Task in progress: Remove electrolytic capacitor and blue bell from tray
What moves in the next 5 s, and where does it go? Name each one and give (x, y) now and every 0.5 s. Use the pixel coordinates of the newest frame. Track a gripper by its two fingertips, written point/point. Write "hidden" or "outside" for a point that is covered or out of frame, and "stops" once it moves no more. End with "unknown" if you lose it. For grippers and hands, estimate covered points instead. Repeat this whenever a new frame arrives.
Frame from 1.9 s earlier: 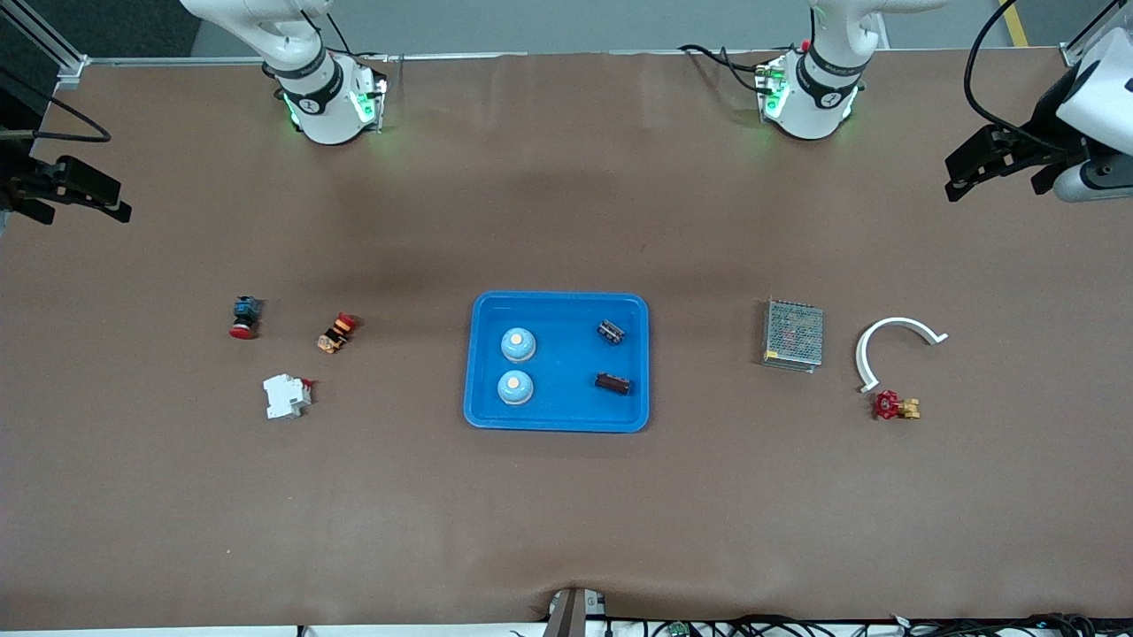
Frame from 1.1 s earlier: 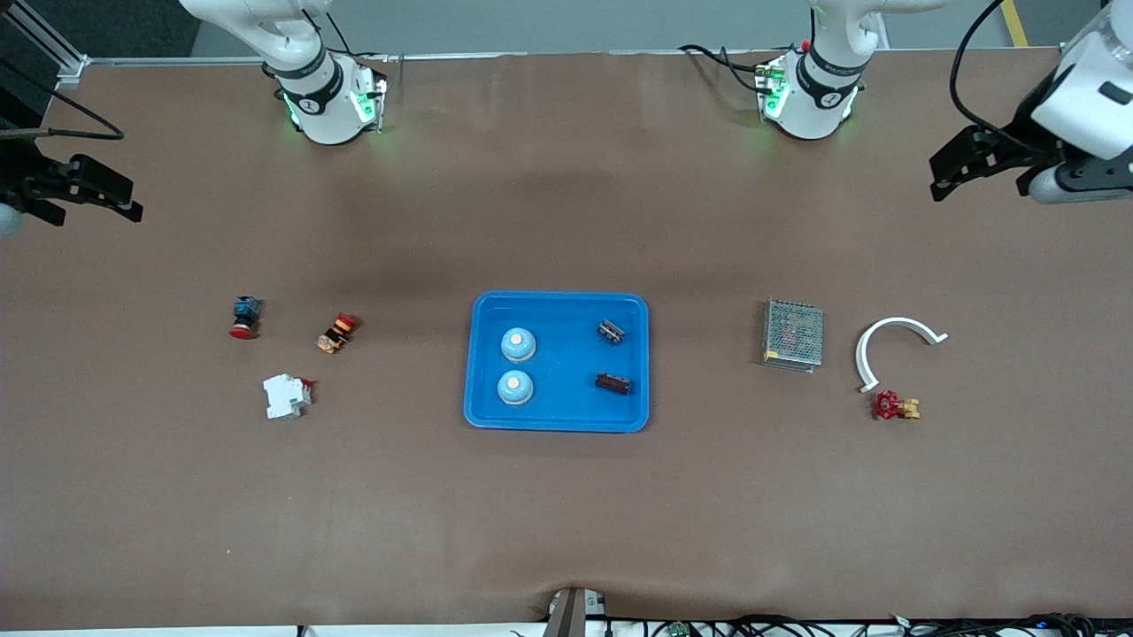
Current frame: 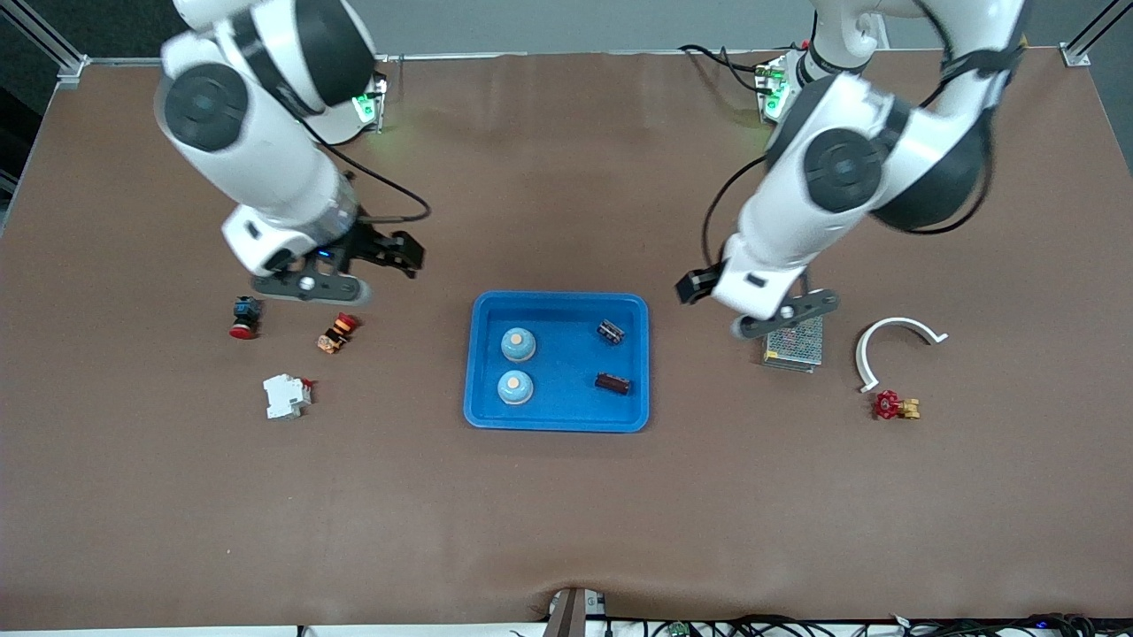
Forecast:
robot's left gripper: (690, 300)/(744, 281) (617, 335)/(659, 308) (599, 344)/(634, 313) (595, 343)/(625, 314) (595, 344)/(620, 317) (600, 343)/(617, 323) (606, 342)/(617, 330) (659, 342)/(672, 329) (758, 335)/(774, 323) (855, 338)/(871, 327) (906, 344)/(921, 335)
robot's right gripper: (354, 268)/(414, 272) (451, 306)/(505, 309) (470, 328)/(521, 331) (481, 340)/(529, 342) (489, 343)/(536, 344) (493, 345)/(538, 346) (497, 342)/(542, 342) (496, 343)/(541, 343) (502, 345)/(534, 345) (502, 346)/(534, 346) (491, 324)/(526, 322)

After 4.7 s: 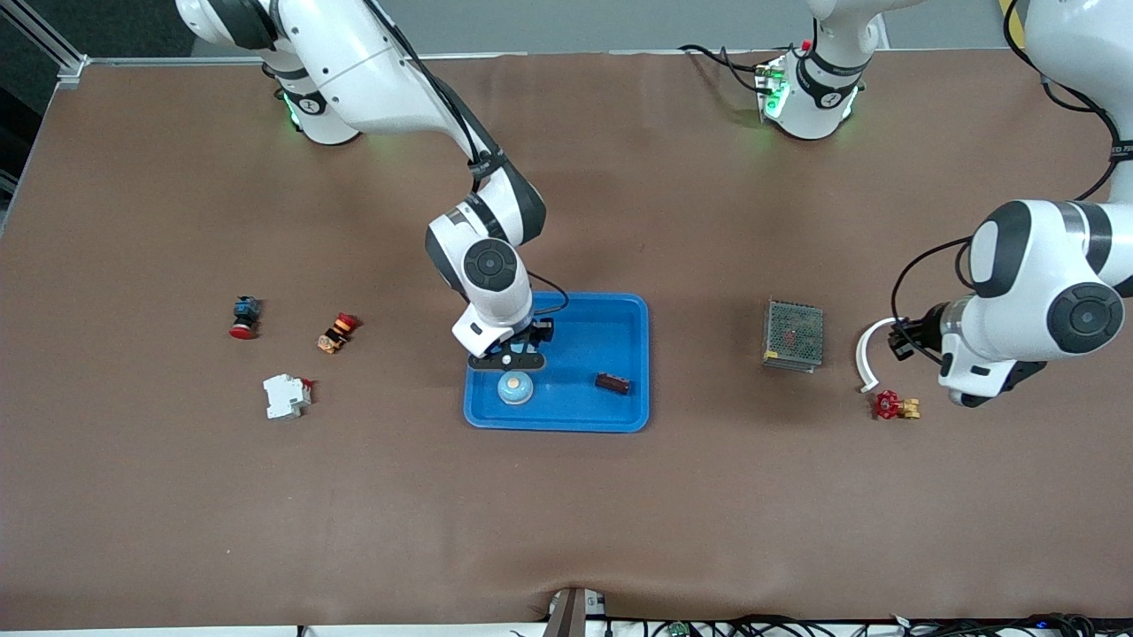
light blue bell: hidden hidden (326, 273) (272, 287) (261, 299) (268, 306) (278, 312) (287, 316) stops
robot's left gripper: (895, 338)/(912, 328) (906, 350)/(920, 341) (908, 363)/(921, 354) (898, 368)/(916, 356) (897, 385)/(935, 361) (876, 394)/(916, 364) (788, 394)/(821, 355) (689, 390)/(717, 347) (628, 397)/(650, 354) (606, 402)/(623, 360) (602, 396)/(617, 362)
robot's right gripper: (501, 342)/(534, 342) (464, 300)/(502, 295) (337, 280)/(376, 265) (239, 292)/(272, 268) (242, 311)/(270, 286) (255, 313)/(281, 289) (266, 323)/(290, 300) (274, 327)/(298, 304) (277, 329)/(300, 306) (274, 331)/(302, 303) (264, 340)/(298, 307)

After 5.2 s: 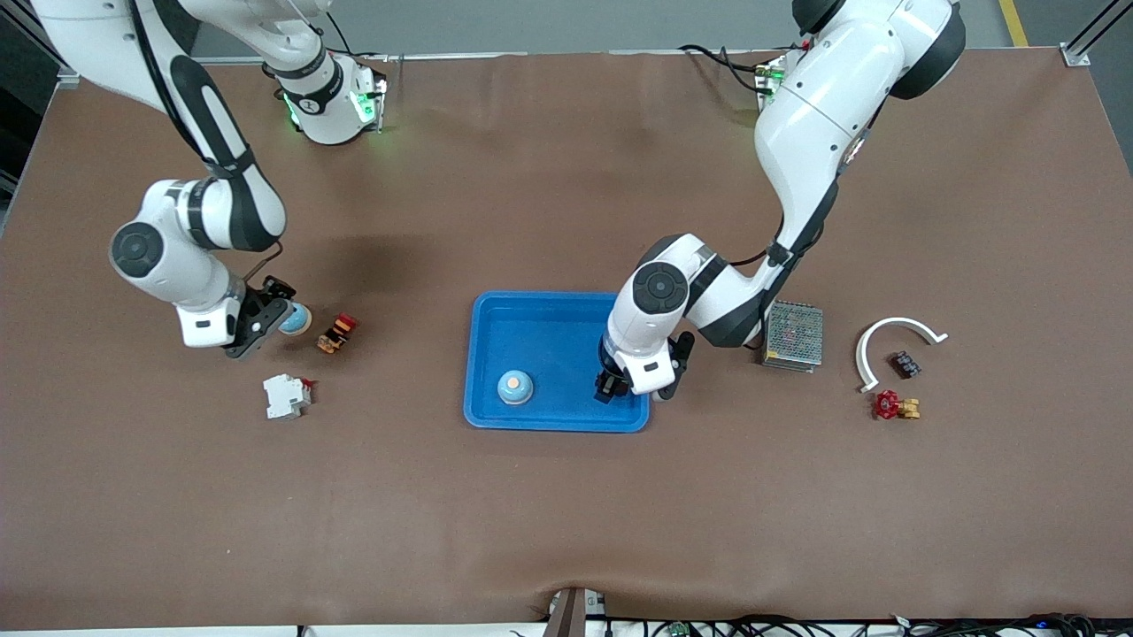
dark brown capacitor: (612, 382) (612, 382) (612, 382) (614, 384) (632, 395) (682, 403) (729, 396) (768, 375) (819, 356) (848, 344) (875, 334)
robot's left gripper: (602, 395)/(616, 362) (604, 394)/(617, 365) (606, 395)/(613, 378) (606, 395)/(611, 382) (627, 407)/(634, 394) (678, 418)/(688, 405) (720, 411)/(731, 399) (763, 387)/(776, 375) (813, 367)/(828, 356) (841, 354)/(856, 343) (874, 344)/(888, 333)
robot's right gripper: (256, 343)/(290, 309) (213, 351)/(257, 316) (260, 342)/(317, 321) (335, 328)/(393, 328) (420, 333)/(472, 343) (459, 351)/(509, 363) (485, 358)/(532, 368) (490, 366)/(536, 376) (492, 379)/(536, 389) stops

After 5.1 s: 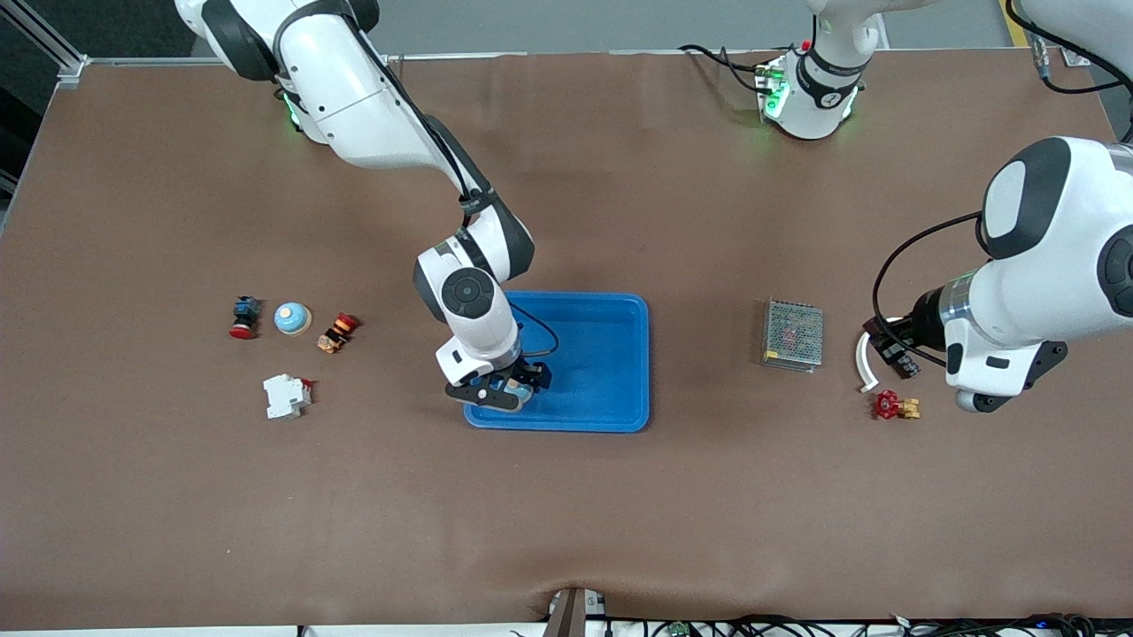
light blue bell: (515, 387) (515, 387) (515, 387) (422, 374) (262, 381) (208, 396) (220, 407) (225, 407) (233, 405) stops
dark brown capacitor: (880, 333) (878, 326) (874, 320) (871, 313) (864, 306) (863, 304) (864, 304) (864, 304) (861, 300) (860, 289) (879, 285)
robot's left gripper: (876, 342)/(891, 331) (875, 337)/(890, 326) (871, 329)/(886, 319) (867, 325)/(882, 314) (860, 317)/(876, 307) (857, 312)/(874, 303) (859, 313)/(875, 303) (857, 312)/(874, 303) (857, 310)/(874, 300) (853, 294)/(869, 284) (877, 288)/(891, 278)
robot's right gripper: (492, 379)/(536, 388) (498, 383)/(530, 389) (503, 383)/(535, 389) (405, 374)/(444, 368) (228, 391)/(263, 367) (179, 404)/(207, 374) (207, 422)/(226, 391) (212, 422)/(228, 391) (220, 420)/(235, 389) stops

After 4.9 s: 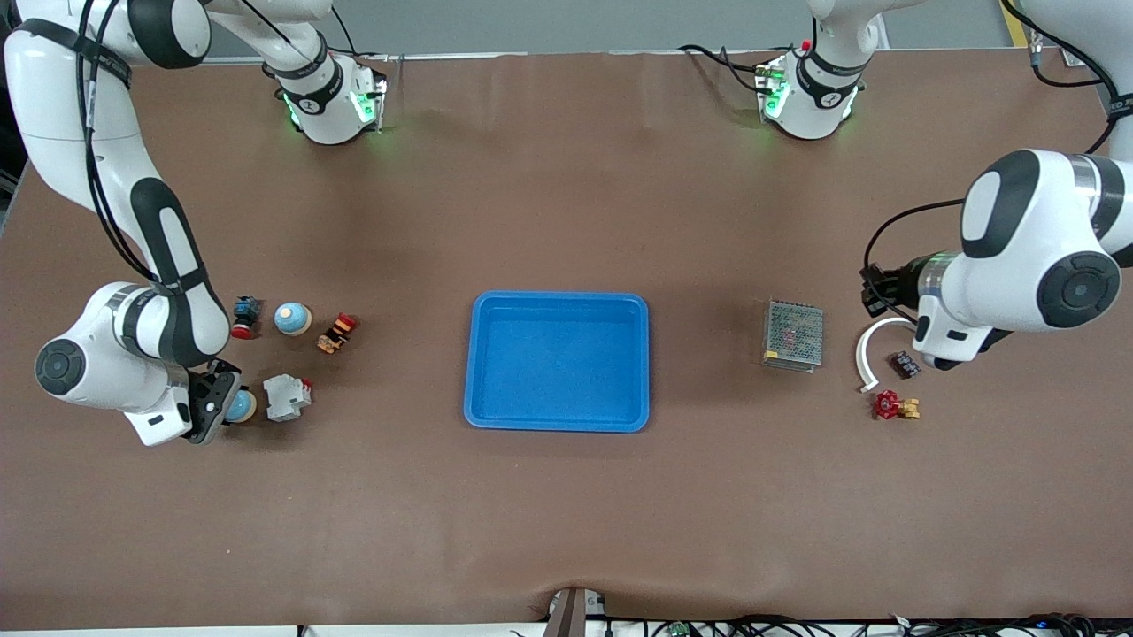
robot's left gripper: (869, 288)/(885, 278) (883, 292)/(897, 283) (868, 289)/(881, 282) (863, 295)/(876, 288) (862, 303)/(879, 295) (878, 335)/(922, 313) (910, 359)/(964, 336) (940, 336)/(1006, 314) (976, 289)/(1047, 273) (987, 219)/(1065, 210) (971, 207)/(1049, 200)
robot's right gripper: (224, 421)/(240, 389) (214, 432)/(237, 388) (190, 433)/(216, 385) (211, 387)/(259, 350) (251, 335)/(312, 324) (233, 317)/(295, 314) (176, 249)/(239, 249) (178, 230)/(239, 231) (179, 225)/(240, 225) (152, 226)/(211, 230) (144, 226)/(208, 230)

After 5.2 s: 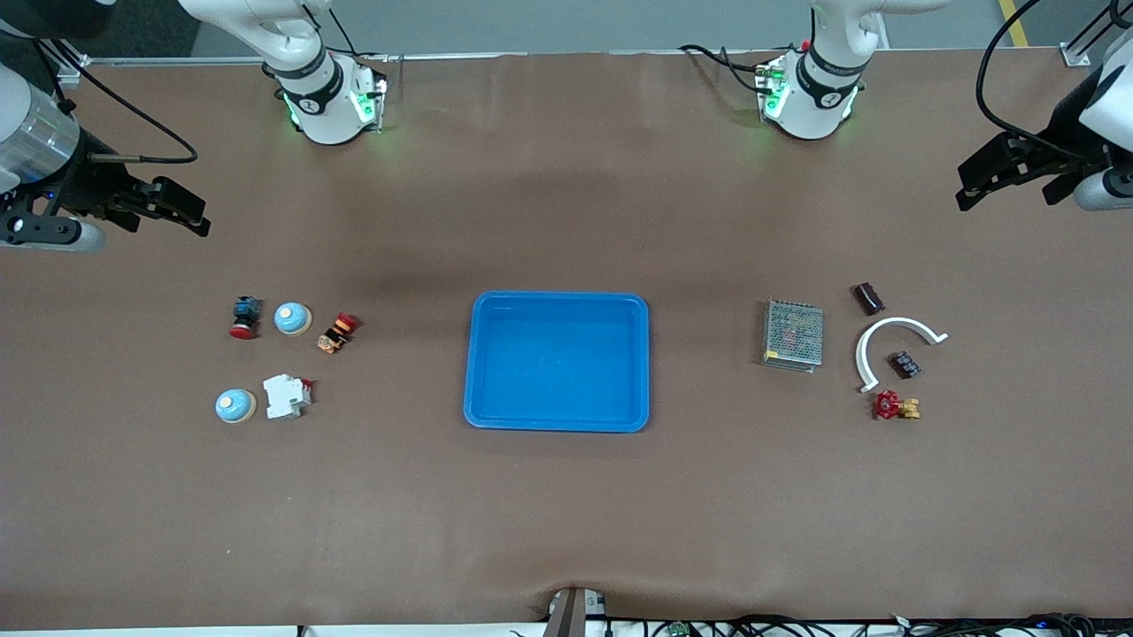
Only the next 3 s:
robot's right gripper: (141, 226)/(205, 230) (139, 225)/(203, 229) (130, 228)/(195, 233) (91, 233)/(158, 238) (63, 234)/(130, 241) stops

